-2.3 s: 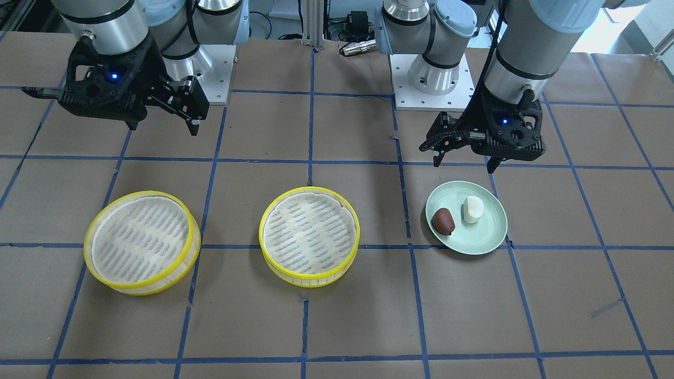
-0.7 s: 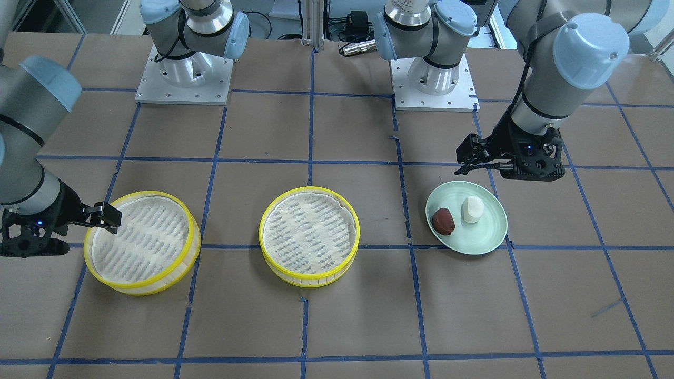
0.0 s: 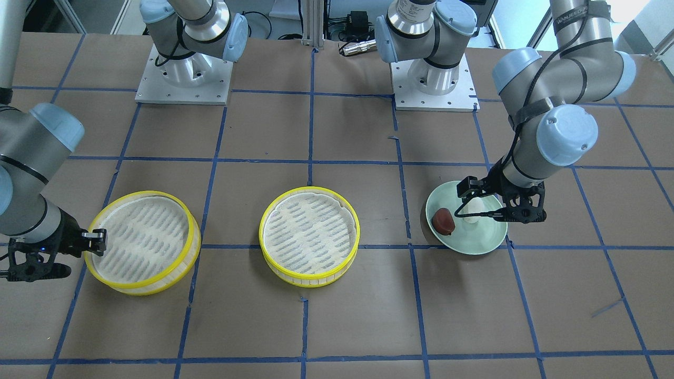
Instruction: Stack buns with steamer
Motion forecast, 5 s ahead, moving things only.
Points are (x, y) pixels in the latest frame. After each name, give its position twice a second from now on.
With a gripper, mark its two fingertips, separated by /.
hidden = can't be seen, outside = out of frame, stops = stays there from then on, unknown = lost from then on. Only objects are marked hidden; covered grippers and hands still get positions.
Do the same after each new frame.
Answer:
yellow-rimmed steamer basket: (142, 242) (125, 235) (114, 229) (115, 225) (133, 219) (170, 214) (197, 211) (212, 212) (227, 213) (251, 217) (278, 221)
white bun: (473, 210) (473, 210) (473, 209) (475, 207) (428, 206) (350, 214) (329, 231) (333, 232) (337, 233) hidden hidden
robot's left gripper: (502, 199)/(464, 199) (496, 204)/(461, 204) (487, 208)/(463, 209) (484, 209)/(479, 209) (439, 203)/(436, 203) (342, 212)/(339, 212) (332, 227)/(318, 229) (346, 225)/(307, 229) (405, 236)/(365, 234) (470, 222)/(432, 217) (480, 215)/(445, 210)
robot's right gripper: (105, 251)/(77, 253) (85, 250)/(80, 250) (56, 225)/(51, 226) (59, 222)/(55, 222) (65, 220)/(60, 220) (114, 209)/(109, 209) (149, 206)/(145, 206) (157, 205)/(152, 205) (170, 206)/(166, 206) (232, 206)/(228, 206) (256, 217)/(252, 217)

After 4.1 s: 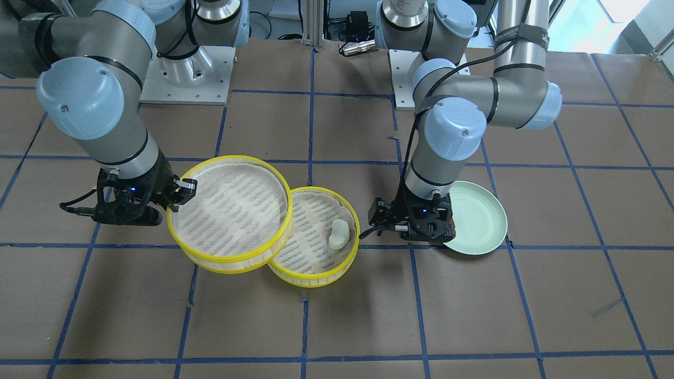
yellow-rimmed steamer basket: (230, 214) (256, 218) (283, 221) (310, 225) stops
brown bun: hidden hidden hidden (443, 221) (444, 221) (437, 220) (425, 218) (409, 215) (377, 213) (344, 211) (328, 211)
robot's left gripper: (420, 235)/(379, 233) (476, 220)/(439, 214) (478, 215)/(443, 210) (468, 215)/(435, 211) (457, 215)/(436, 211) (448, 216)/(445, 215) (436, 217)/(434, 217) (406, 204)/(404, 204) (331, 190)/(329, 190) (317, 193)/(312, 193) (332, 191)/(300, 191)
robot's right gripper: (177, 206)/(173, 206) (242, 205)/(238, 205) (256, 219)/(252, 219) (258, 220)/(254, 219) (259, 218)/(255, 218) (261, 218)/(254, 217) (251, 201)/(214, 198) (194, 147)/(143, 145) (188, 114)/(135, 110) (185, 117)/(129, 112) (183, 126)/(126, 121)

